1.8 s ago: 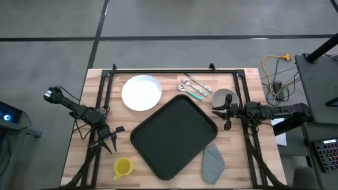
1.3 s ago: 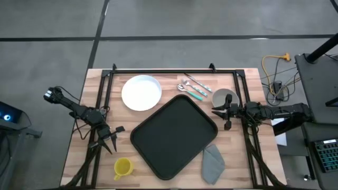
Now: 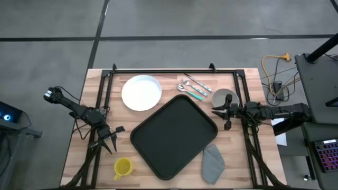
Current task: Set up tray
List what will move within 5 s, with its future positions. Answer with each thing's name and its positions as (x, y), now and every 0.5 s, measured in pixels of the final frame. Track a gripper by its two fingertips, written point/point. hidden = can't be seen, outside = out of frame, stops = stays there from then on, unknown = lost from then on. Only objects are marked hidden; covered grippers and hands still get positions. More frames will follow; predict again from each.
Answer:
robot's left gripper: (116, 152)/(112, 154) (116, 152)/(112, 154) (116, 152)/(112, 154) (116, 152)/(112, 154) (116, 152)/(112, 154) (116, 152)/(112, 154) (116, 152)/(112, 154) (111, 150)/(107, 152) (114, 147)/(111, 149) (126, 143)/(123, 146) (130, 146)/(128, 150)

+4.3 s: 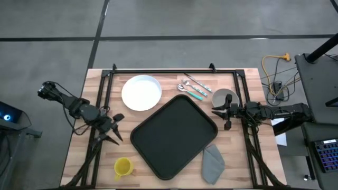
robot's left gripper: (123, 142)/(120, 145) (129, 145)/(126, 148) (129, 149)/(127, 152) (126, 150)/(125, 153) (124, 154)/(124, 157) (123, 155)/(122, 159) (123, 155)/(122, 158) (123, 155)/(123, 159) (121, 157)/(121, 160) stops

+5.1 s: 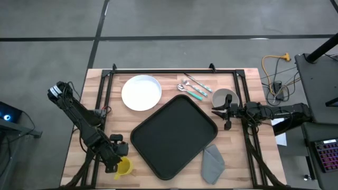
yellow mug: (123, 167) (123, 166) (122, 164) (122, 163) (127, 154) (133, 144) (136, 135) stops
robot's left gripper: (122, 158)/(122, 161) (122, 157)/(122, 161) (122, 156)/(121, 159) (122, 157)/(122, 157) (126, 151)/(126, 151) (133, 136)/(133, 136) (136, 126)/(136, 126) stops

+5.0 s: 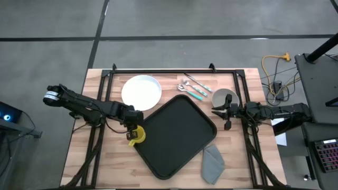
robot's left gripper: (138, 126)/(138, 127) (137, 125)/(137, 128) (140, 122)/(141, 127) (142, 109)/(143, 114) (143, 102)/(145, 107) (145, 105)/(147, 110) (147, 105)/(148, 110) (145, 105)/(147, 109) (145, 104)/(147, 108) (145, 105)/(146, 108) (145, 104)/(145, 104)

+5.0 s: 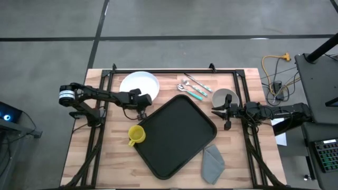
white plate: (139, 89) (146, 91) (153, 93) (157, 99) (169, 103) (175, 115) (177, 131) (173, 142) (170, 149) (166, 150) (166, 149)
robot's left gripper: (145, 104)/(145, 104) (151, 105)/(151, 105) (153, 111)/(153, 111) (156, 116)/(156, 116) (165, 121)/(165, 121) (169, 133)/(169, 133) (167, 149)/(167, 149) (161, 160)/(161, 160) (157, 167)/(157, 167) (153, 170)/(153, 170) (155, 168)/(152, 172)

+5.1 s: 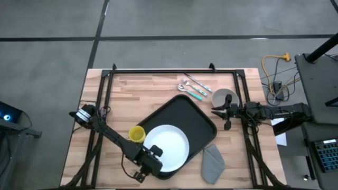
robot's left gripper: (155, 168)/(153, 172) (156, 169)/(154, 173) (153, 166)/(151, 170) (148, 162)/(145, 166) (143, 158)/(140, 162) (129, 147)/(126, 151) (116, 137)/(113, 141) (109, 131)/(105, 135) (106, 129)/(103, 134) (105, 129)/(102, 133) (114, 127)/(111, 132)

